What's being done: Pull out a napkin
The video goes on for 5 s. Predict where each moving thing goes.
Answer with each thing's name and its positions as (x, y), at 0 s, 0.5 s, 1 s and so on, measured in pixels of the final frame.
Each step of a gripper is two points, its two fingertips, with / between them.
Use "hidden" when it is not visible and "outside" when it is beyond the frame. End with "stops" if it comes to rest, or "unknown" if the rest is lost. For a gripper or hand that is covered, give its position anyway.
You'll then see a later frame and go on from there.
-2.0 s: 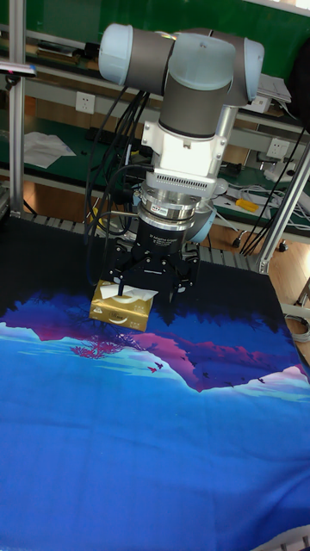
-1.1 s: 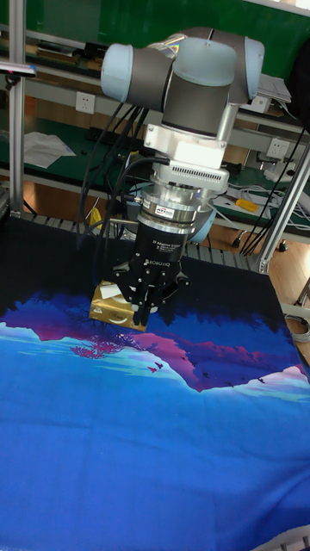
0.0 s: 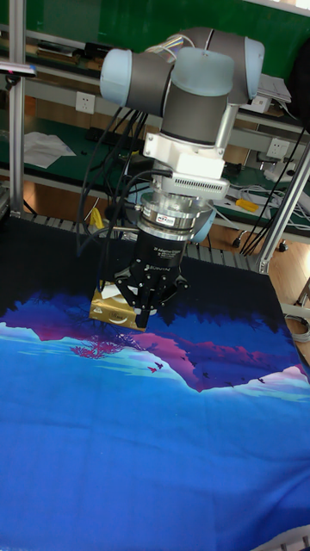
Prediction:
black two-finger gripper: (139, 327)/(144, 328) (141, 329)/(146, 330) (148, 332)/(152, 332) (151, 332)/(155, 333) (150, 331)/(155, 331) (148, 329)/(152, 329) (147, 328)/(151, 328) (145, 328)/(150, 329) (144, 325)/(148, 325) (142, 315)/(147, 315) (141, 305)/(145, 305)

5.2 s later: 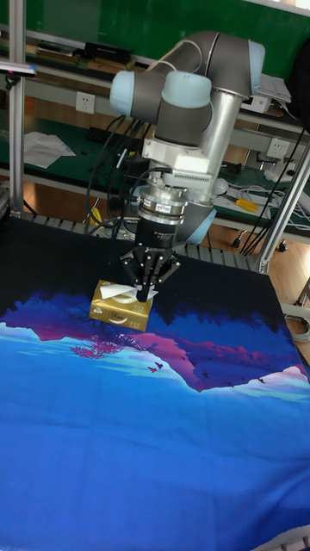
black two-finger gripper: (140, 301)/(144, 301) (139, 296)/(147, 295) (139, 291)/(151, 290) (137, 291)/(149, 287) (134, 291)/(144, 284) (133, 294)/(142, 285) (134, 297)/(140, 286) (132, 295)/(137, 286) (130, 289)/(133, 285) (129, 289)/(131, 287) (126, 294)/(129, 292)

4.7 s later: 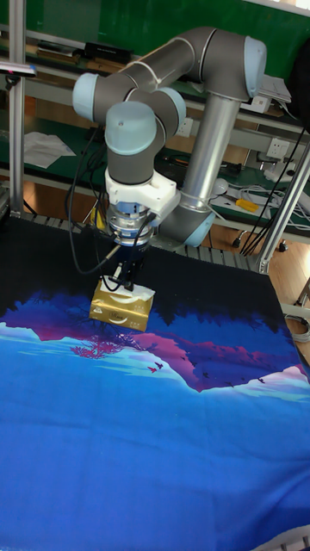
white paper napkin: (127, 290) (124, 295) (124, 295) (124, 292) (124, 288) (125, 284) (125, 282) (125, 281) (125, 279) (125, 275) (125, 271)
black two-finger gripper: (128, 290)/(130, 288) (125, 297)/(127, 295) (124, 297)/(126, 296) (124, 287)/(127, 286) (125, 277)/(127, 275) (125, 267)/(128, 265) (126, 264)/(129, 262) (128, 261)/(130, 259) (128, 257)/(131, 256) (129, 252)/(132, 251) (130, 247)/(132, 246)

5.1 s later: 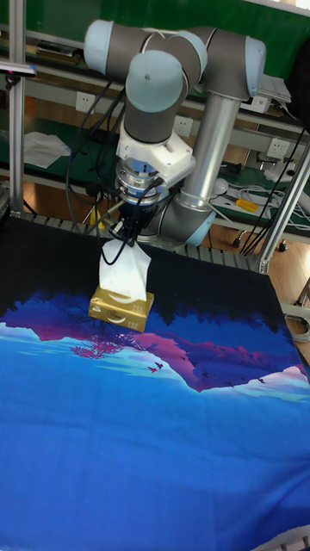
white paper napkin: (125, 271) (125, 268) (126, 266) (125, 268) (120, 267) (97, 259) (74, 251) (59, 270) (44, 289) (34, 306) (39, 317)
black two-finger gripper: (130, 246)/(132, 245) (130, 242)/(133, 240) (129, 239)/(132, 238) (124, 242)/(127, 241) (118, 243)/(121, 242) (99, 240)/(102, 239) (80, 236)/(83, 235) (66, 254)/(69, 253) (51, 272)/(54, 271) (40, 289)/(43, 288) (42, 300)/(46, 298)

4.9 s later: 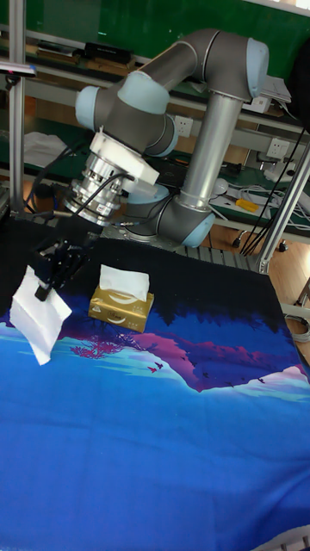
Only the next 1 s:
white paper napkin: (39, 314) (36, 328) (33, 342)
black two-finger gripper: (39, 299)/(42, 298) (52, 301)/(63, 297) (65, 302)/(84, 295)

